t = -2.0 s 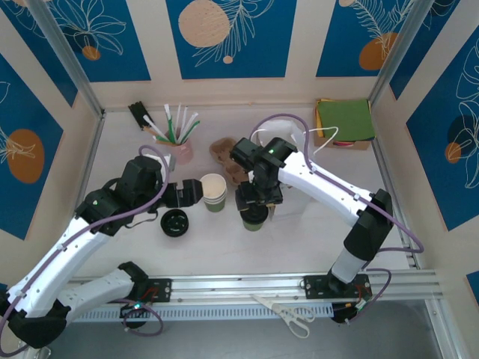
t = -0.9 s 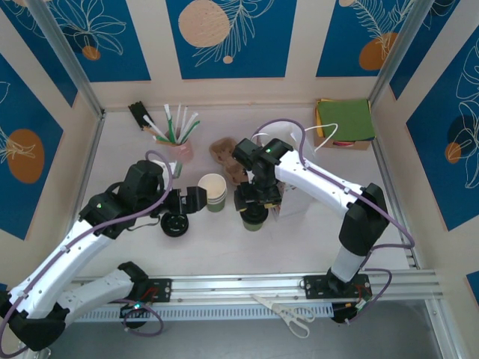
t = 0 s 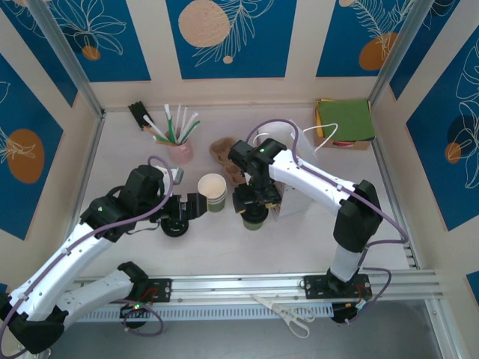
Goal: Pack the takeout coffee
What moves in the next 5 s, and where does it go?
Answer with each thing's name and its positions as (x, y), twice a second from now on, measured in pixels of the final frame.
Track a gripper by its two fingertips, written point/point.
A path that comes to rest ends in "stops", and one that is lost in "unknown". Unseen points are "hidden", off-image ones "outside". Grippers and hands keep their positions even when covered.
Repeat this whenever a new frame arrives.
green coffee cup with black lid: (254, 216) (254, 216) (254, 216) (254, 216) (254, 216) (254, 216) (254, 216) (254, 216) (253, 215) (250, 211) (250, 199)
robot's right gripper: (244, 211)/(267, 205) (243, 209)/(267, 204) (244, 210)/(268, 204) (245, 210)/(268, 205) (245, 212)/(267, 206) (245, 212)/(267, 206) (245, 213)/(266, 206) (246, 213)/(266, 207) (245, 210)/(264, 204) (244, 210)/(264, 203) (240, 202)/(260, 195)

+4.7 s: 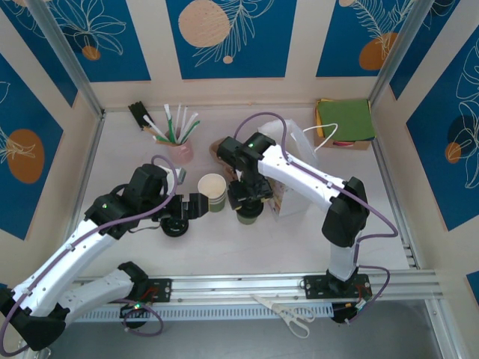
green coffee cup with black lid: (249, 209) (251, 192) (252, 174) (254, 162) (258, 175) (271, 176) (293, 167) (301, 160) (293, 157) (291, 163) (290, 168)
robot's left gripper: (182, 204)/(206, 203) (181, 200)/(206, 200) (180, 197)/(205, 196) (180, 195)/(205, 194) (181, 194)/(206, 192) (181, 193)/(206, 192) (184, 192)/(209, 191) (187, 190)/(211, 188) (189, 190)/(212, 189) (188, 190)/(212, 192) (190, 190)/(214, 194)
robot's right gripper: (241, 206)/(261, 200) (241, 196)/(261, 190) (241, 173)/(262, 168) (253, 156)/(274, 154) (258, 173)/(279, 169) (272, 178)/(293, 175) (296, 167)/(317, 167) (301, 159)/(323, 159) (288, 155)/(310, 154) (280, 158)/(300, 157) (281, 169)/(300, 167)

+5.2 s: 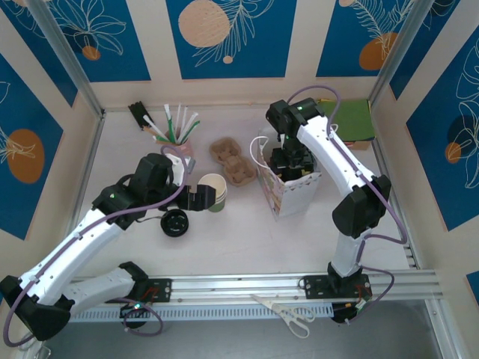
green coffee cup with black lid: (289, 171) (288, 172) (287, 174) (288, 177) (289, 180) stops
robot's left gripper: (190, 190)/(214, 194) (191, 191)/(215, 195) (192, 192)/(215, 196) (192, 192)/(215, 196) (195, 193)/(217, 196) (198, 194)/(220, 195) stops
robot's right gripper: (282, 176)/(302, 173) (283, 181)/(302, 178) (280, 183)/(299, 179) (280, 190)/(298, 185) (281, 193)/(299, 188) stops

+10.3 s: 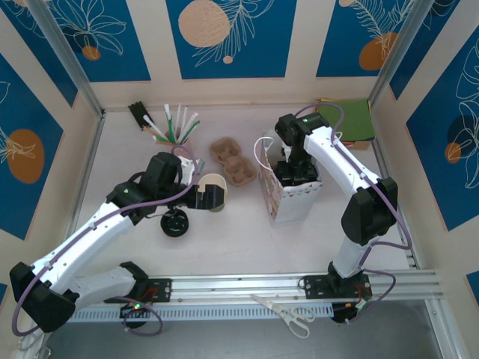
robot's left gripper: (202, 195)/(223, 196) (202, 195)/(223, 196) (202, 195)/(224, 196) (202, 195)/(224, 196) (202, 196)/(224, 196) (203, 196)/(224, 196) (203, 196)/(225, 197) (199, 192)/(221, 193) (195, 186)/(217, 188) stops

